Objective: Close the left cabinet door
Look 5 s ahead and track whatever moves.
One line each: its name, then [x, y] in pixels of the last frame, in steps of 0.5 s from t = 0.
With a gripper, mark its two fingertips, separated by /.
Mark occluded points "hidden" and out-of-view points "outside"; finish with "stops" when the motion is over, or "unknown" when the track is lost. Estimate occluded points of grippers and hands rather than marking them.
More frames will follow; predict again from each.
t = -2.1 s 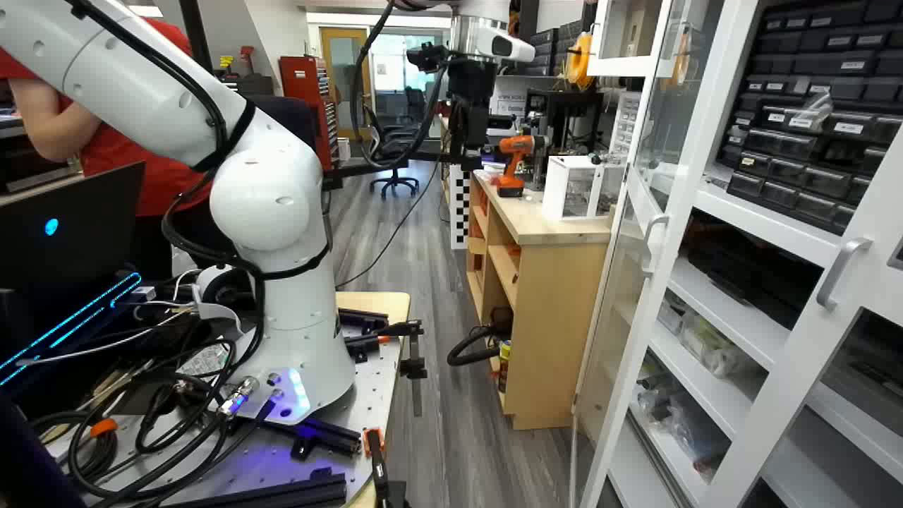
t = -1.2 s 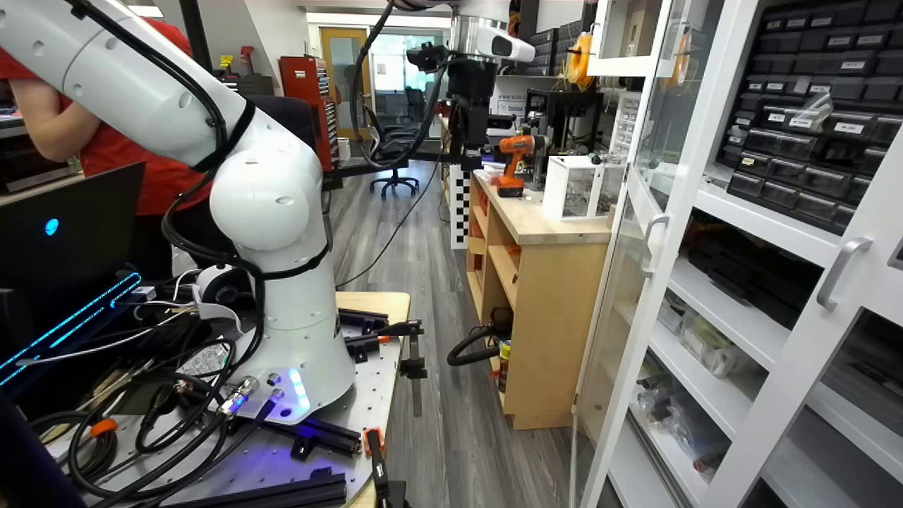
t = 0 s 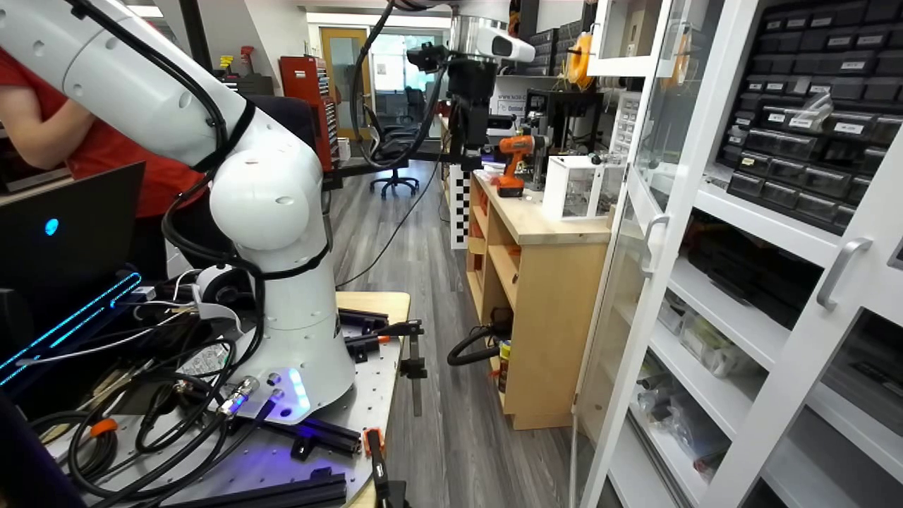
gripper: [468, 170]/[456, 157] [485, 172]/[472, 159] [511, 171]/[503, 162] [526, 166]/[527, 160] [552, 180]/[556, 173] [579, 198]/[581, 188] [581, 197]/[582, 188] [600, 202]/[604, 193] [623, 214]/[622, 203] [640, 236]/[638, 223] [646, 244]/[645, 231]

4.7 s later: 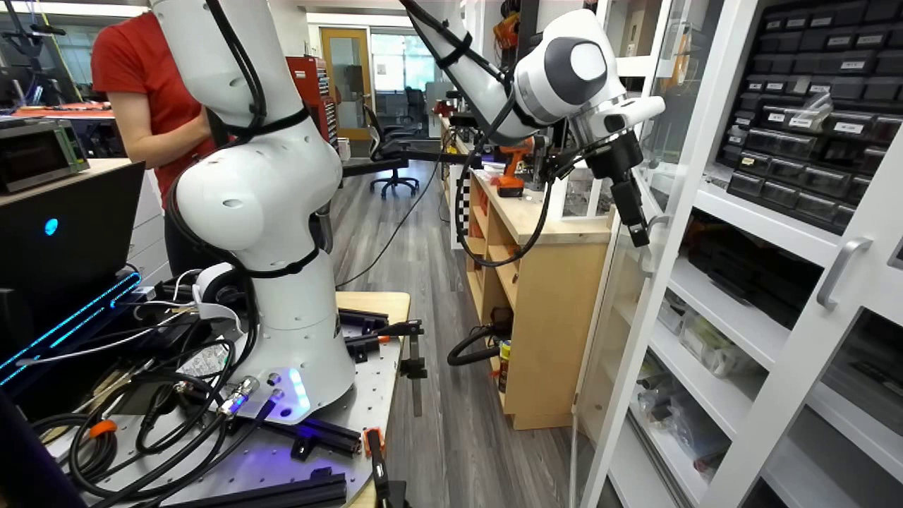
white-framed glass cabinet door: [655, 219] [655, 219] [658, 219] [660, 219] [671, 220] [684, 220] [697, 221] [711, 222] [723, 222] stops
gripper: [643, 243]/[642, 228] [647, 241]/[646, 230] [653, 238]/[653, 235] [654, 238]/[653, 235] [667, 240]/[666, 237] [697, 243]/[695, 240] [730, 246]/[727, 243] [768, 248]/[764, 245] [801, 249]/[795, 245] [810, 247]/[793, 239] [759, 242]/[734, 225]

